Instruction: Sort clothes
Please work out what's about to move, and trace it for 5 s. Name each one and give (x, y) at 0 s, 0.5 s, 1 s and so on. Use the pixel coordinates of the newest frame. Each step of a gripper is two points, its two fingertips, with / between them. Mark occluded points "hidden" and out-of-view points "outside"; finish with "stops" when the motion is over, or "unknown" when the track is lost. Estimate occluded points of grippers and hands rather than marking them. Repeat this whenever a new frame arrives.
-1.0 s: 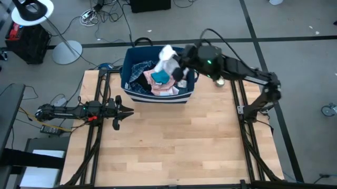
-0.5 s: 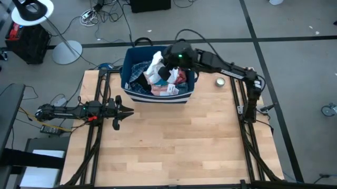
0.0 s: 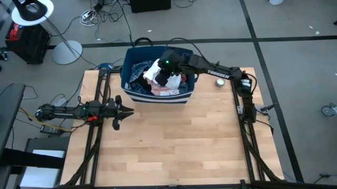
robot's right gripper: (160, 72)/(162, 70) (169, 64)/(173, 59) (197, 80)/(200, 75) (202, 97)/(204, 91) (203, 107)/(205, 101) (205, 113)/(206, 107) (205, 117)/(205, 111) (206, 117)/(206, 111) (209, 115)/(208, 109) (211, 112)/(210, 106) (210, 107)/(210, 102)

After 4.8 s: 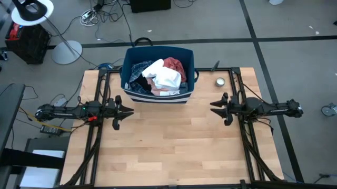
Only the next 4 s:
robot's right gripper: (210, 110)/(210, 105) (210, 105)/(211, 100) (211, 99)/(213, 94) stops

